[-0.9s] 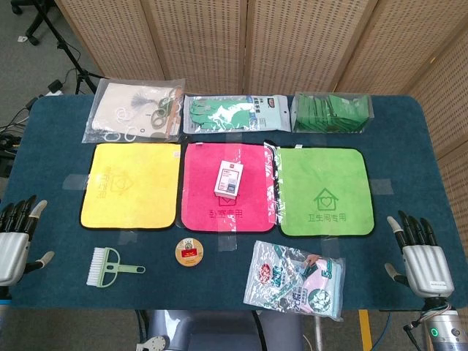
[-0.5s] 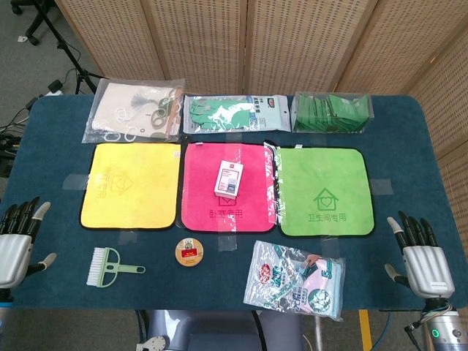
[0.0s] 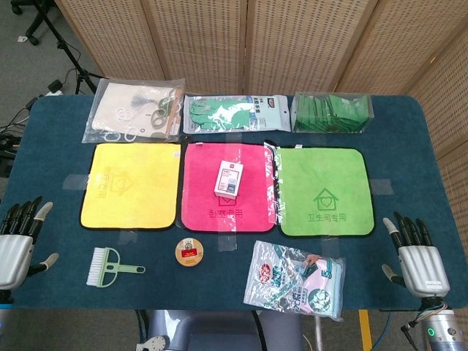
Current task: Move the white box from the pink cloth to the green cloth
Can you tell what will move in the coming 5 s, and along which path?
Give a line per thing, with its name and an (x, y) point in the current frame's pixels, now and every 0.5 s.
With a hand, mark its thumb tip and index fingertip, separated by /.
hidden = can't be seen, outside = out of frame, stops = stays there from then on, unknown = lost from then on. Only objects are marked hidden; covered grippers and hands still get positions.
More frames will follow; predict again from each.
left robot hand: (56, 255)/(50, 204) (59, 255)/(52, 203) (60, 254)/(54, 203) (62, 255)/(56, 204) (62, 255)/(58, 203) (65, 254)/(61, 203) (67, 255)/(64, 204) (69, 255)/(68, 205) (72, 257)/(72, 207) (76, 259)/(78, 210) (80, 261)/(82, 212)
right robot hand: (384, 266)/(385, 219) (382, 266)/(383, 219) (367, 252)/(363, 208) (330, 238)/(316, 198) (284, 221)/(269, 191) (244, 214)/(232, 191) (217, 209)/(207, 187) (200, 208)/(190, 186) (193, 206)/(183, 185) (201, 201)/(191, 180) (219, 197)/(211, 175)

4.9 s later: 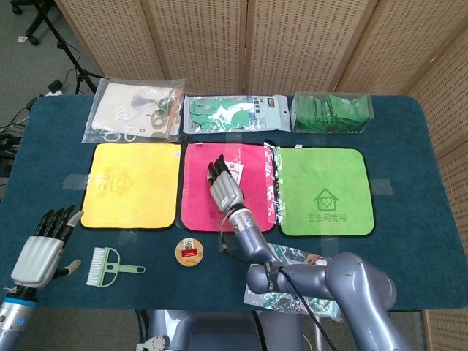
white box: (230, 180) (238, 180) (249, 181) (265, 180) (275, 180) (290, 182) (306, 184) (313, 185) stops
left robot hand: (80, 261)/(82, 212) (81, 263)/(84, 213) (82, 264)/(86, 214) (82, 263)/(85, 214) (82, 263)/(84, 214) (82, 263)/(84, 213) (82, 263)/(85, 213) (82, 262)/(83, 213) (82, 262)/(83, 213) (84, 263)/(87, 215) (89, 267)/(95, 219)
right robot hand: (216, 196)/(208, 175) (228, 199)/(220, 178) (240, 199)/(232, 178) (254, 197)/(247, 176) (266, 194)/(261, 173) (282, 193)/(277, 172) (300, 194)/(297, 172) (299, 194)/(292, 169) (301, 201)/(289, 172) (332, 224)/(320, 190) (369, 248)/(363, 214)

